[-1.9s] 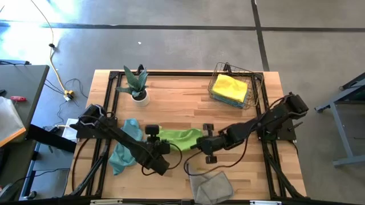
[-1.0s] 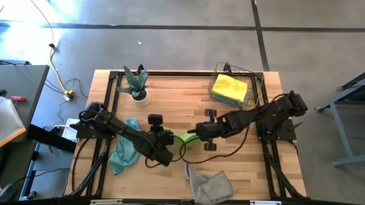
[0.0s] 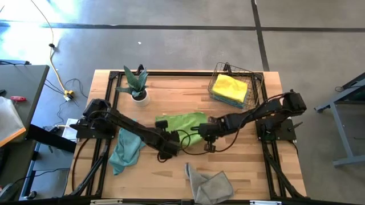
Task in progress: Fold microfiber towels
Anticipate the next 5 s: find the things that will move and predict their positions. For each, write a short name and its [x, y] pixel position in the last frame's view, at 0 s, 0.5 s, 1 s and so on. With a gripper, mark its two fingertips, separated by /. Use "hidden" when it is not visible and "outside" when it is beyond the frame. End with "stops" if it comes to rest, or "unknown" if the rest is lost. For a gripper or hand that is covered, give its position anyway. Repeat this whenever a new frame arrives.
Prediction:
green microfiber towel: [182, 129] [183, 130] [184, 132] [184, 132] [185, 132] [185, 133] [185, 133] [185, 135] [191, 134] [194, 134] [191, 136]
robot's left gripper: [168, 137]/[168, 137] [167, 147]/[167, 150] [165, 134]/[165, 138] [162, 131]/[163, 134] [163, 134]/[164, 138] [163, 136]/[164, 139] [165, 138]/[165, 141] [166, 139]/[167, 142] [168, 138]/[168, 142] [166, 142]/[166, 146] [163, 152]/[163, 155]
robot's right gripper: [203, 139]/[204, 138] [209, 148]/[209, 143] [216, 134]/[218, 129] [211, 132]/[214, 127] [207, 133]/[210, 131] [210, 130]/[213, 128] [204, 131]/[208, 129] [206, 131]/[206, 130] [210, 130]/[210, 130] [212, 122]/[212, 122] [191, 132]/[191, 132]

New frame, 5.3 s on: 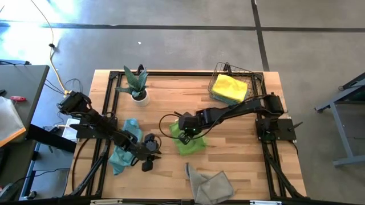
robot's left gripper: [161, 154]/[161, 158] [159, 157]/[159, 161] [159, 157]/[158, 161] [162, 150]/[163, 154] [164, 146]/[165, 149] stops
robot's right gripper: [187, 133]/[187, 133] [181, 136]/[181, 136] [179, 139]/[183, 135] [197, 127]/[200, 123] [191, 134]/[193, 129] [191, 133]/[193, 129] [182, 149]/[184, 145] [183, 145]/[185, 140] [186, 131]/[188, 127] [189, 142]/[191, 137] [182, 160]/[183, 155]

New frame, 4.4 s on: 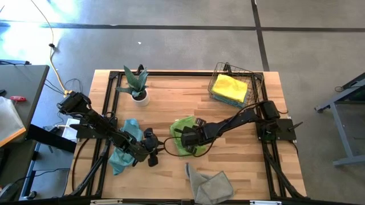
robot's left gripper: [165, 145]/[166, 148] [165, 145]/[166, 148] [165, 142]/[166, 146] [166, 136]/[168, 139] [169, 134]/[171, 136] [181, 130]/[182, 133] [188, 111]/[189, 114] [184, 129]/[184, 132] [177, 145]/[177, 149] [172, 131]/[174, 134] [175, 135]/[177, 138]
robot's right gripper: [189, 137]/[191, 133] [182, 162]/[182, 157] [182, 147]/[183, 142] [186, 153]/[187, 148] [196, 135]/[197, 130] [194, 134]/[194, 129] [197, 137]/[197, 132] [197, 142]/[196, 137] [185, 133]/[187, 130] [185, 126]/[186, 123] [200, 120]/[201, 116]

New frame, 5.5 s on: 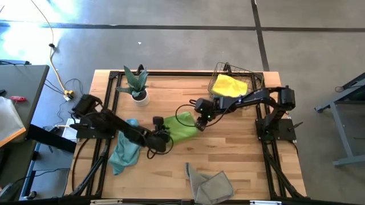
green microfiber towel: [179, 128] [179, 129] [177, 129] [177, 130] [177, 132] [176, 133] [175, 133] [175, 134] [176, 130] [187, 109] [206, 75]
robot's left gripper: [170, 129]/[170, 132] [168, 131]/[169, 135] [163, 131]/[164, 134] [169, 138]/[170, 142] [169, 132]/[171, 136] [169, 133]/[170, 136] [169, 133]/[170, 136] [169, 133]/[171, 136] [171, 136]/[172, 140] [168, 138]/[169, 143] [166, 130]/[167, 135]
robot's right gripper: [198, 123]/[200, 119] [203, 126]/[205, 123] [206, 118]/[208, 114] [197, 115]/[199, 112] [195, 117]/[199, 112] [190, 122]/[196, 118] [185, 129]/[189, 125] [185, 135]/[187, 132] [186, 131]/[186, 131] [190, 110]/[190, 110] [209, 71]/[209, 71]

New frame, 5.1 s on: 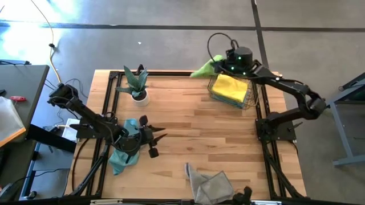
green microfiber towel: [210, 67] [220, 76] [229, 83] [232, 85] [234, 88] stops
gray microfiber towel: [209, 186] [209, 186] [209, 186] [209, 186] [209, 186] [209, 186] [209, 186] [209, 186] [208, 184] [201, 173] [201, 171]
robot's left gripper: [166, 129]/[167, 133] [166, 127]/[167, 131] [166, 126]/[168, 131] [166, 126]/[168, 131] [166, 126]/[168, 131] [164, 128]/[165, 132] [164, 131]/[165, 135] [163, 140]/[164, 144] [163, 148]/[163, 152] stops
robot's right gripper: [211, 64]/[211, 64] [225, 86]/[225, 86] [241, 86]/[241, 86] [243, 84]/[243, 84] [242, 79]/[248, 76] [217, 99]/[221, 95] [208, 131]/[210, 124] [213, 177]/[214, 169] [208, 189]/[207, 182] [193, 162]/[193, 154] [194, 178]/[195, 170]

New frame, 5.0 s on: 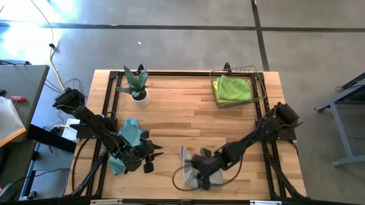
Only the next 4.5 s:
gray microfiber towel: [201, 171] [201, 171] [192, 151] [188, 136] [187, 128] [186, 124] stops
robot's left gripper: [163, 148]/[164, 153] [165, 151]/[165, 156] [166, 153]/[167, 157] [166, 153]/[166, 157] [166, 153]/[166, 157] [166, 153]/[167, 157] [167, 152]/[167, 156] [167, 144]/[168, 148] [170, 128]/[172, 132] [174, 129]/[176, 132]
robot's right gripper: [194, 178]/[195, 170] [198, 177]/[198, 169] [190, 155]/[190, 148] [185, 132]/[186, 126] [182, 126]/[185, 120] [182, 126]/[185, 120] [180, 125]/[183, 120] [180, 122]/[183, 116] [201, 120]/[204, 114] [213, 118]/[216, 114]

